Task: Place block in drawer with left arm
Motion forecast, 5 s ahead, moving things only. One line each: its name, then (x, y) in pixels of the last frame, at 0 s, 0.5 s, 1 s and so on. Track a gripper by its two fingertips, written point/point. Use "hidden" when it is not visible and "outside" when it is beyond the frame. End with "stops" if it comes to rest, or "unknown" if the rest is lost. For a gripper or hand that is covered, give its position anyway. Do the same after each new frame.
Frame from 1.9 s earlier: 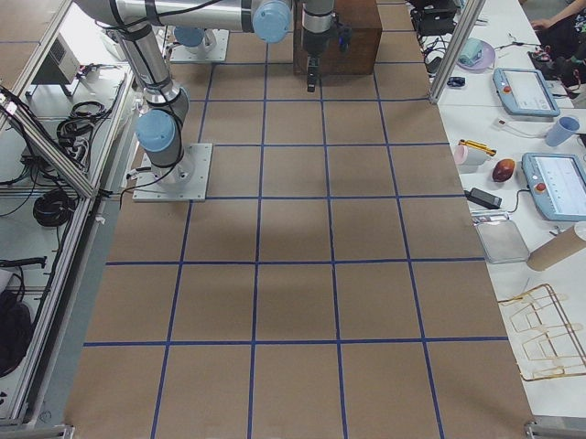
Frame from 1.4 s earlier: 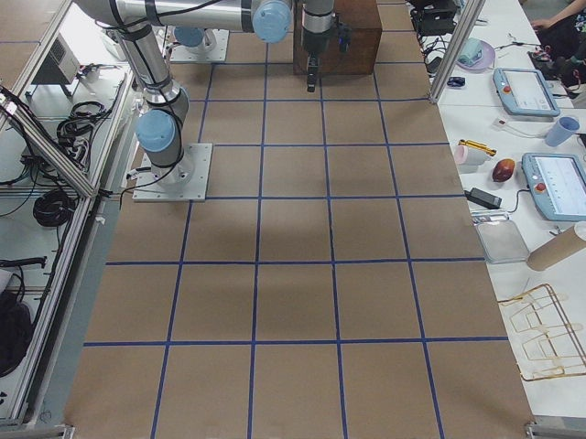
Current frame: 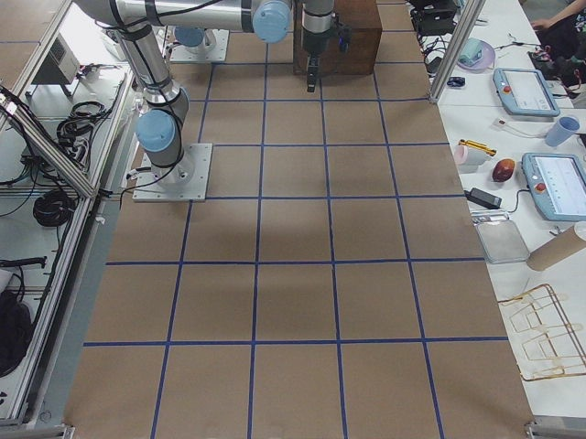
robot's left gripper: outside outside outside outside outside outside outside outside (319, 1)/(321, 3) (319, 4)/(321, 7) (320, 7)/(321, 10)

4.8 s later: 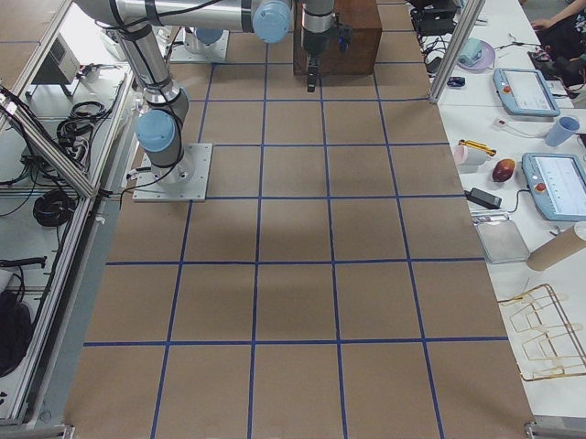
robot's left gripper: (320, 7)/(321, 9) (320, 8)/(321, 10) (322, 8)/(323, 10) (321, 4)/(322, 6) outside/(320, 2) outside/(320, 0) outside outside outside outside outside

